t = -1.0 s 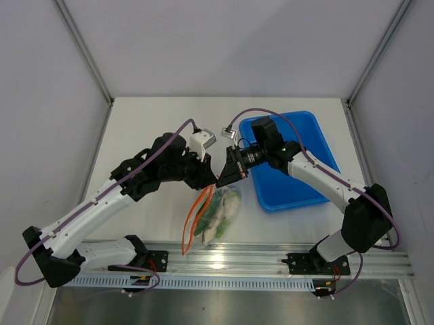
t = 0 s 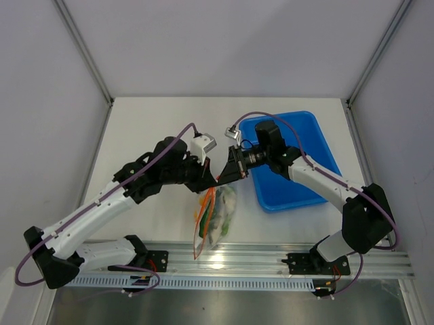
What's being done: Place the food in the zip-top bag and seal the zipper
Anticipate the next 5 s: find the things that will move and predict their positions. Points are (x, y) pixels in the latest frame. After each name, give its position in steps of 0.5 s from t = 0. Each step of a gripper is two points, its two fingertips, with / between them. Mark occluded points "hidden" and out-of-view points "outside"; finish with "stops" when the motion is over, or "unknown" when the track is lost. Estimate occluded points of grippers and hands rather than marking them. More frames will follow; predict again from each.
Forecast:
clear zip-top bag with orange zipper, holding food: (214, 216) (216, 209) (217, 202) (217, 199) (218, 195) (218, 192) (220, 193) (220, 195) (219, 198) (219, 195) (217, 172)
robot's left gripper: (216, 183)/(216, 183) (215, 186)/(216, 187) (210, 194)/(210, 194) (205, 198)/(205, 199) (196, 207)/(196, 207) (188, 216)/(188, 217) (183, 215)/(195, 221) (199, 189)/(214, 197) (212, 184)/(224, 189) (217, 190)/(220, 191) (216, 171)/(216, 171)
robot's right gripper: (216, 183)/(216, 183) (219, 175)/(219, 175) (224, 169)/(224, 169) (227, 164)/(227, 164) (227, 160)/(227, 160) (228, 156)/(228, 156) (227, 155)/(227, 155) (224, 161)/(224, 161) (224, 162)/(224, 162) (225, 162)/(225, 162) (228, 157)/(233, 159)

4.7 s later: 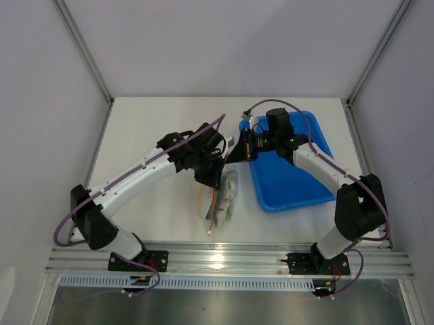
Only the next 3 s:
clear zip-top bag with orange zipper, holding food: (218, 194) (217, 162) (206, 148) (183, 155) (180, 158) stops
robot's left gripper: (219, 188)/(219, 188) (216, 156)/(216, 156) (198, 142)/(198, 142) (161, 153)/(161, 153) (145, 157)/(156, 150) (153, 136)/(166, 128) (180, 156)/(195, 153)
robot's right gripper: (225, 161)/(225, 161) (233, 155)/(239, 157) (235, 156)/(242, 159) (235, 157)/(242, 159) (236, 161)/(244, 162) (243, 164)/(257, 165) (273, 171)/(294, 175)

